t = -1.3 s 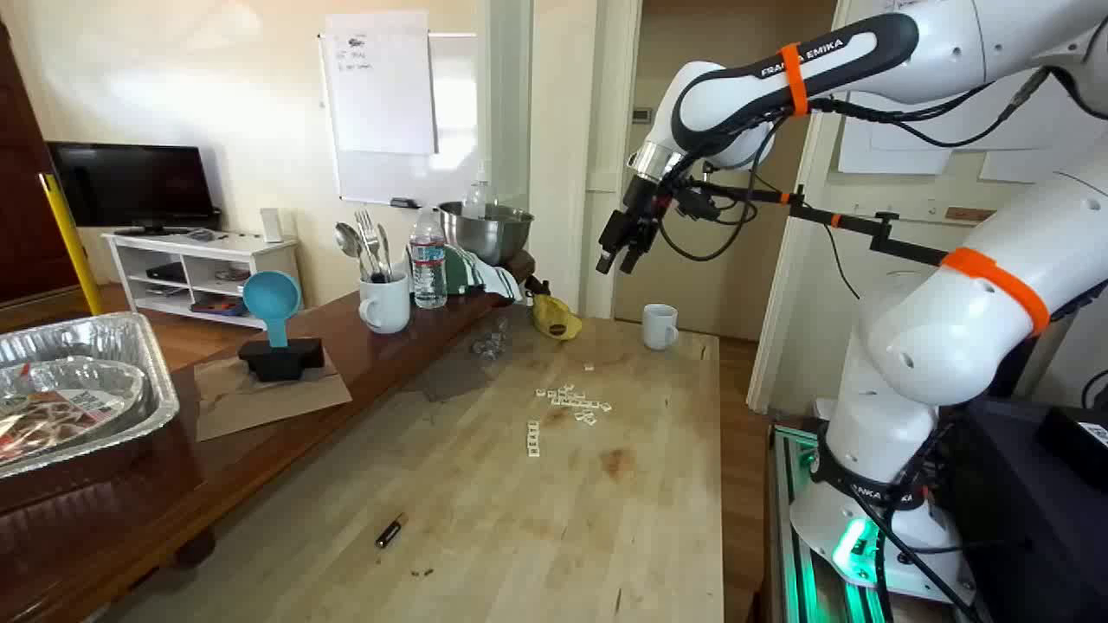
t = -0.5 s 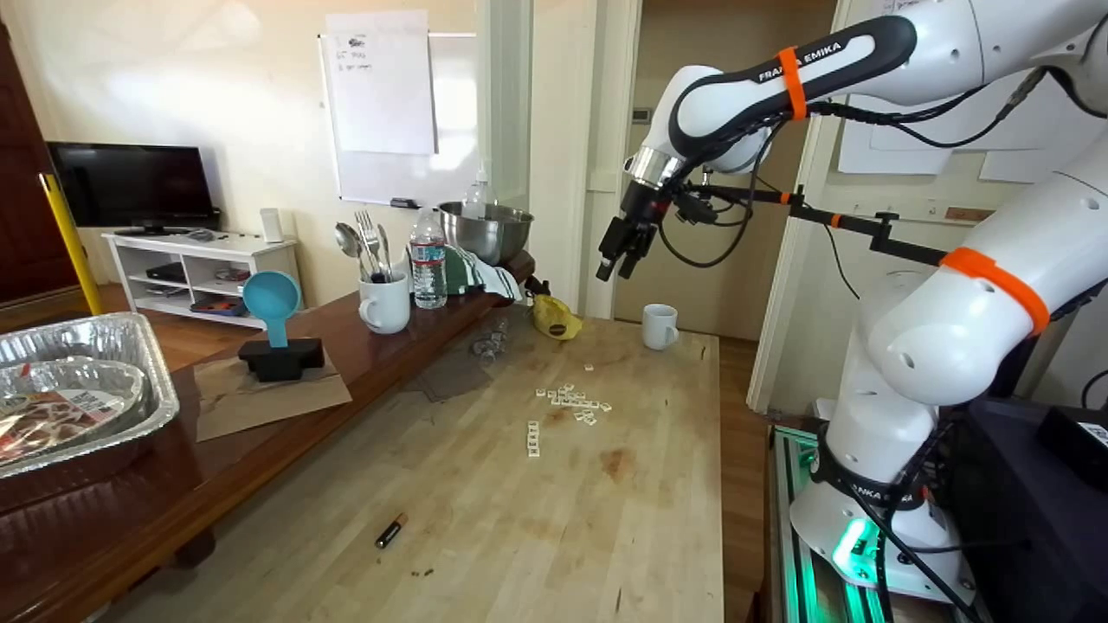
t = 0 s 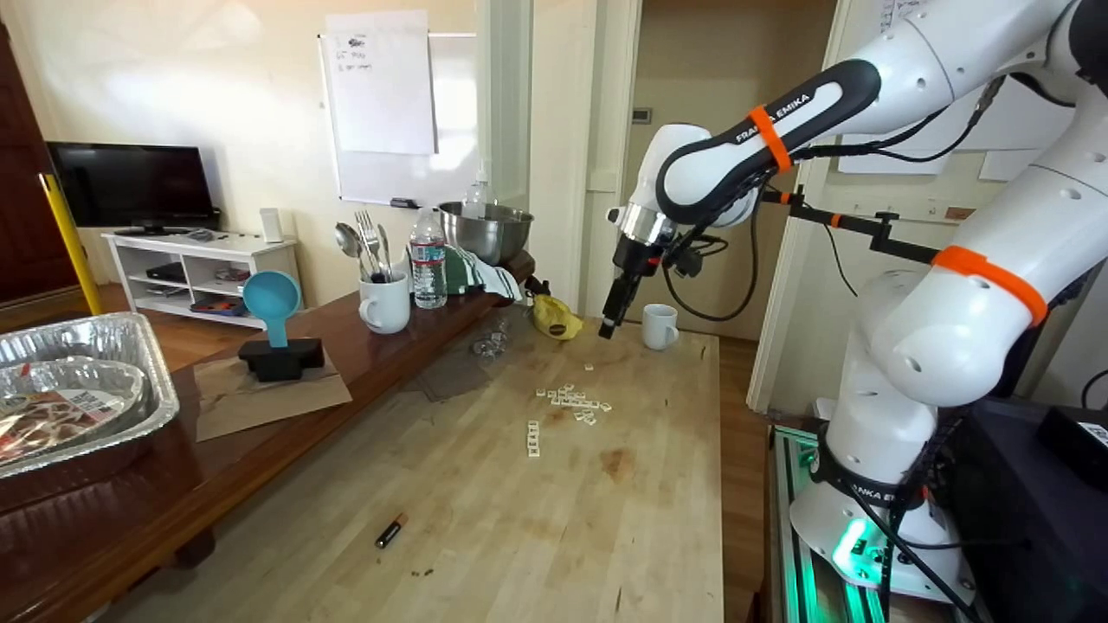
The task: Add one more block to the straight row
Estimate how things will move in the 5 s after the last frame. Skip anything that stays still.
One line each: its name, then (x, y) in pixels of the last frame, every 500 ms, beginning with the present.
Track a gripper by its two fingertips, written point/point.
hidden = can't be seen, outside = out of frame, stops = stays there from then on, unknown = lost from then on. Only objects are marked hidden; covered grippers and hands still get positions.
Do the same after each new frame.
gripper: (614, 325)/(605, 337) (594, 354)/(592, 361) (602, 389)/(602, 389) (601, 391)/(601, 391) (600, 391)/(600, 391) (597, 395)/(597, 395) (593, 401)/(593, 401) (587, 401)/(587, 401) (591, 399)/(591, 399) (602, 397)/(602, 397) (613, 400)/(613, 401)

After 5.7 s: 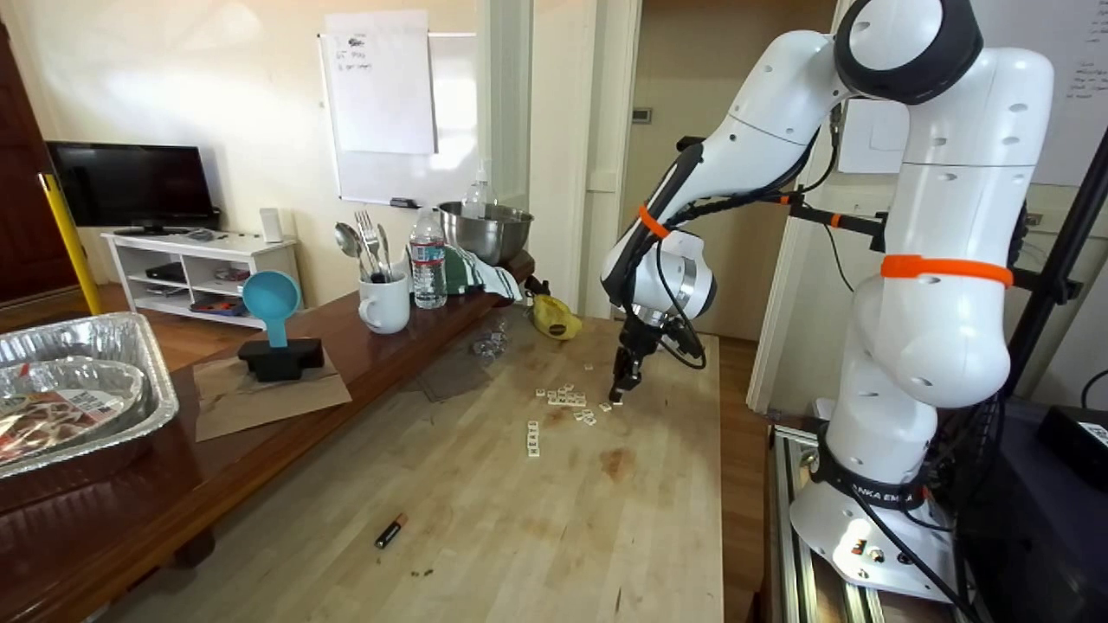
small white letter tile: (618, 403) (609, 409) (598, 420) (590, 430) (581, 445) (573, 456) (563, 462) (550, 464) (542, 463) stops
gripper: (613, 401)/(613, 401) (606, 406)/(607, 406) (595, 416)/(595, 416) (586, 427)/(586, 427) (577, 441)/(577, 442) (571, 454)/(571, 454) (559, 460)/(559, 460) (545, 460)/(545, 461) (537, 459)/(537, 460) stops

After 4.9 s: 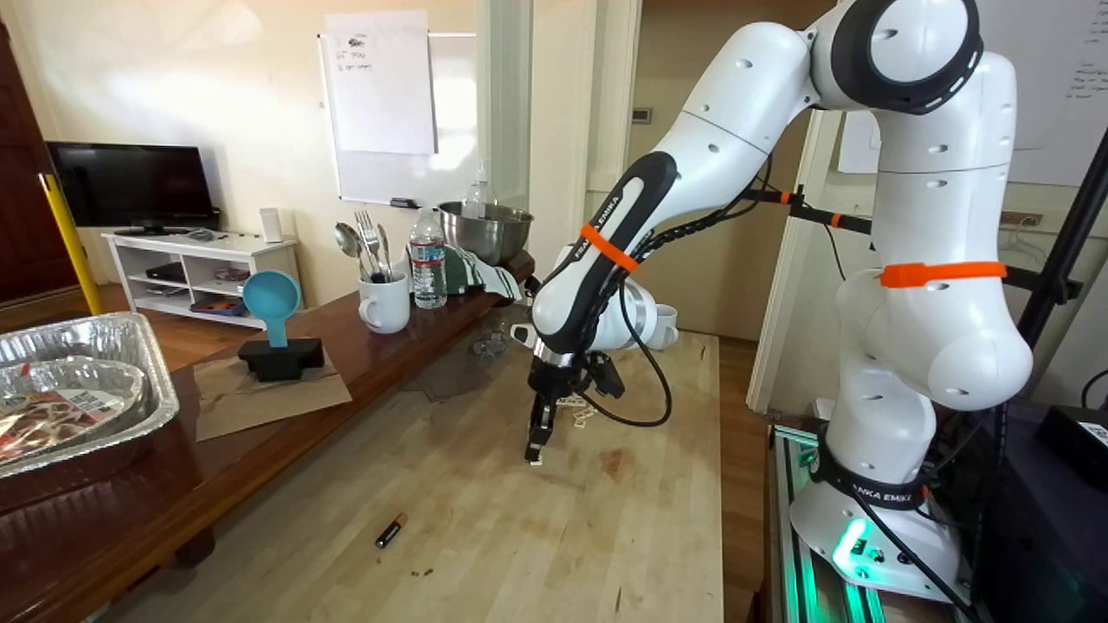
gripper: (532, 458)/(532, 459) (532, 458)/(532, 458) (532, 458)/(532, 458) (532, 458)/(532, 458) (532, 458)/(532, 458) (532, 458)/(532, 458) (533, 456)/(533, 457) (534, 454)/(534, 454) (536, 440)/(536, 442) (541, 412)/(545, 430) (543, 389)/(547, 418)

